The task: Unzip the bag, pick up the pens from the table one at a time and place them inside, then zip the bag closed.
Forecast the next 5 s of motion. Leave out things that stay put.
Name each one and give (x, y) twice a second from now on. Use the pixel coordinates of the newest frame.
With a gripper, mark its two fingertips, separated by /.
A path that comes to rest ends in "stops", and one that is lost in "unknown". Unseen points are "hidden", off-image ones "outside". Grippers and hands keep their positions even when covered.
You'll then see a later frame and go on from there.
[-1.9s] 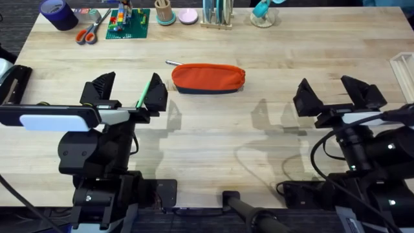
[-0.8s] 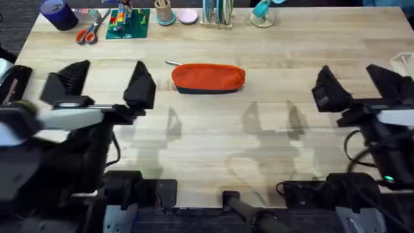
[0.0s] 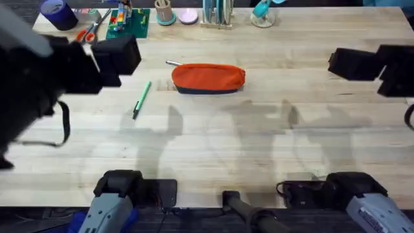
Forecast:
robot's left gripper: (66, 39)/(121, 38) (109, 20)/(153, 37) (132, 20)/(163, 38) (151, 26)/(167, 45) (167, 46)/(176, 64) (180, 58)/(184, 79) (185, 65)/(187, 74) (186, 69)/(186, 69) stops
robot's right gripper: (337, 56)/(381, 58) (326, 54)/(367, 56) (324, 52)/(364, 55) (326, 39)/(367, 40) (326, 39)/(367, 40) (326, 39)/(367, 40) (326, 39)/(367, 40) (326, 39)/(367, 41) (319, 49)/(355, 56) (272, 65)/(301, 67) (247, 73)/(272, 73)

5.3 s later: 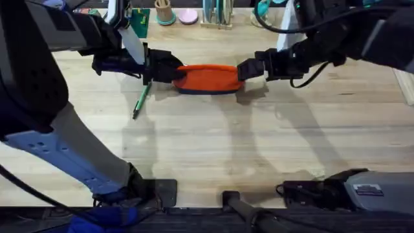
robot's right gripper: (242, 78)/(266, 78) (234, 78)/(256, 78) (237, 76)/(248, 76) (241, 76)/(241, 76) (241, 77)/(242, 77) (243, 75)/(243, 75) (242, 74)/(242, 74) (235, 70)/(235, 70) (228, 69)/(228, 69) (217, 65)/(217, 65) (202, 67)/(202, 67)

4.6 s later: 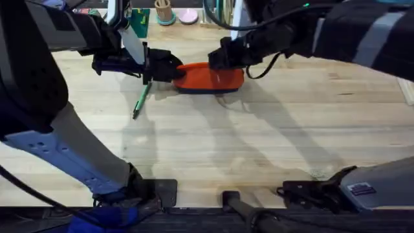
robot's left gripper: (185, 68)/(185, 68) (185, 68)/(185, 68) (185, 68)/(185, 69) (185, 68)/(185, 68) (184, 68)/(184, 68) (184, 68)/(184, 68) (184, 68)/(184, 68) (184, 68)/(184, 68) (184, 64)/(185, 72) (183, 55)/(187, 78) (177, 45)/(182, 65)
robot's right gripper: (213, 66)/(213, 66) (199, 66)/(199, 66) (190, 67)/(190, 67) (183, 65)/(183, 65) (180, 64)/(180, 64) (177, 65)/(181, 65) (157, 64)/(183, 64) (157, 57)/(185, 57) (176, 42)/(205, 41) (200, 37)/(230, 36) (231, 35)/(243, 33)

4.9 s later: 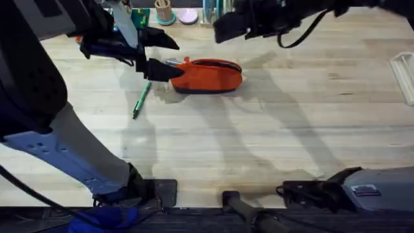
robot's left gripper: (179, 48)/(184, 68) (161, 35)/(175, 51) (146, 43)/(171, 59) (145, 59)/(174, 75) (142, 67)/(173, 84) (142, 69)/(173, 86) (142, 69)/(173, 86) (142, 69)/(173, 86) stops
robot's right gripper: (218, 39)/(244, 35) (239, 34)/(239, 34) (239, 45)/(239, 45) (239, 61)/(239, 61) (232, 65)/(232, 65) (227, 64)/(227, 64) (224, 70)/(224, 70) (223, 74)/(223, 73) (221, 86)/(224, 64) (221, 86)/(224, 64) (223, 75)/(229, 49)

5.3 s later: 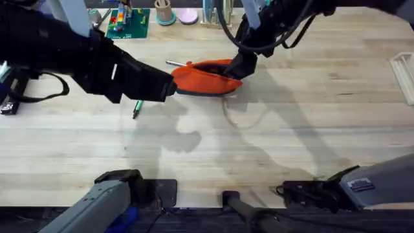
green pen: (142, 100) (142, 100) (142, 100) (142, 100) (142, 100) (142, 100) (143, 100) (145, 100) (146, 99) (141, 87) (137, 75)
robot's left gripper: (142, 66)/(173, 83) (142, 66)/(173, 83) (121, 66)/(158, 76) (97, 66)/(140, 73) (105, 58)/(142, 65) (116, 69)/(148, 74) (127, 84)/(155, 89) (135, 92)/(156, 95) (149, 93)/(150, 93) (143, 91)/(143, 91) (131, 74)/(131, 74)
robot's right gripper: (225, 70)/(234, 42) (227, 59)/(242, 31) (240, 61)/(260, 39) (256, 54)/(278, 32) (260, 58)/(283, 37) stops

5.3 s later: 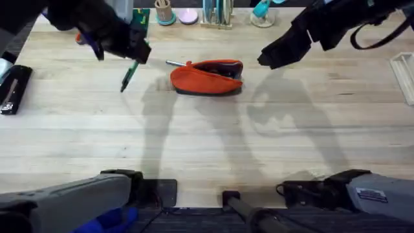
green pen: (135, 67) (162, 56) (189, 45) (212, 39) (216, 52) (216, 61) (216, 65) (217, 69) (216, 73) stops
robot's left gripper: (138, 58)/(138, 58) (181, 42)/(181, 42) (206, 24)/(206, 24) (216, 35)/(216, 35) (223, 49)/(223, 49) (223, 58)/(223, 58) (223, 64)/(223, 64) (223, 64)/(223, 64) (220, 54)/(228, 75) (219, 38)/(231, 58) (198, 17)/(214, 41)

